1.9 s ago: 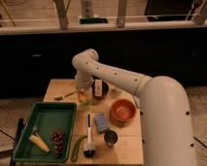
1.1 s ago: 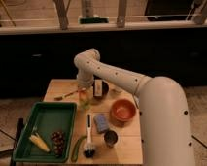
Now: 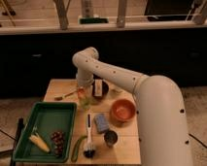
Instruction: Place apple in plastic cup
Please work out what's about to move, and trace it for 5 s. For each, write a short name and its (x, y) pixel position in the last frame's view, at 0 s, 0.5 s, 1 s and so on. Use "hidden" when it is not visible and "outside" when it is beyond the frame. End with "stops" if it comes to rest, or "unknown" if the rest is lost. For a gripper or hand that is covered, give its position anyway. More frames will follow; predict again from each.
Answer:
red-yellow apple: (83, 94) (85, 100) stops

